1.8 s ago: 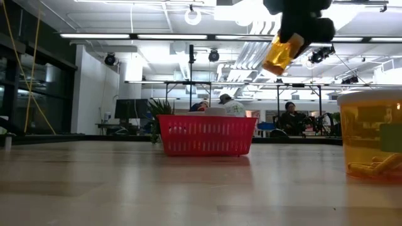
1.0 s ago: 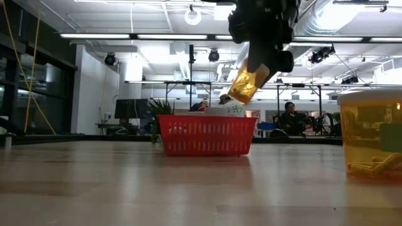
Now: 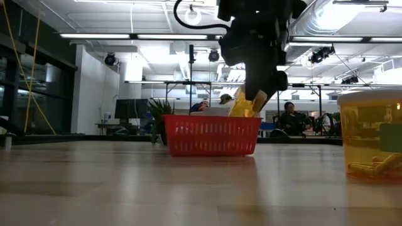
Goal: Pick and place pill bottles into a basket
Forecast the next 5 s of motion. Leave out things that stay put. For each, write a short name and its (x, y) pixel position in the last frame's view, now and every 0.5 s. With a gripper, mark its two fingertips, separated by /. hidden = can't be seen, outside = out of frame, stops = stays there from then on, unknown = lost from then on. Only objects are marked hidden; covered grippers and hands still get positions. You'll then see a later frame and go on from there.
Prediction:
amber pill bottle: (246, 108) (239, 122) (235, 131) stops
robot's right gripper: (247, 101)/(254, 111) (237, 95)/(245, 110) (236, 95)/(244, 111) (251, 71)/(253, 85) (304, 47)/(295, 68) (351, 62)/(339, 84) (365, 51)/(364, 83) (346, 84)/(359, 102) (377, 116)/(384, 124) (373, 122)/(381, 127) (380, 139)/(386, 143)

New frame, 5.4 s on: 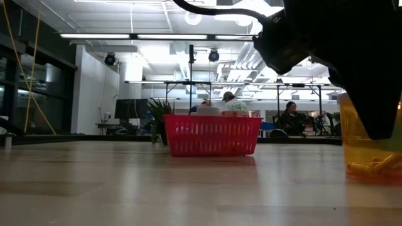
amber pill bottle with green label: (377, 134) (353, 116) (311, 88) (245, 73) (203, 71) (183, 78) (180, 100) (185, 105) stops
robot's right gripper: (377, 139)/(380, 142) (372, 131)/(373, 136) (310, 87)/(318, 97) (230, 61)/(242, 71) (194, 66)/(206, 75) (175, 71)/(188, 80) (171, 95)/(185, 102) (176, 99)/(190, 106) (173, 98)/(192, 107) (170, 89)/(188, 100) (165, 15)/(177, 32)

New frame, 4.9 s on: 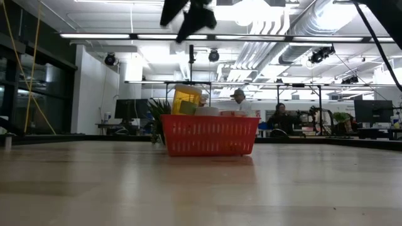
robot's right gripper: (165, 29)/(178, 44) outside/(196, 14) outside outside outside outside outside outside outside/(306, 11) outside/(312, 16) outside/(312, 18)

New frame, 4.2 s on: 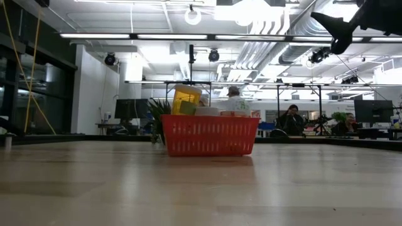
robot's left gripper: outside outside outside (100, 8)/outside (104, 36)/(86, 9) (100, 22)/outside (98, 26)/(70, 7) (98, 33)/(68, 16) (97, 47)/(66, 30) (99, 49)/(70, 33) (99, 50)/(70, 33)
robot's right gripper: outside/(311, 13) outside/(312, 18) outside/(311, 22) outside/(312, 24) (321, 10)/(310, 41) outside/(316, 16) outside/(321, 6) outside/(318, 20) (341, 19)/(315, 40) (340, 33)/(315, 54) (340, 32)/(315, 55)

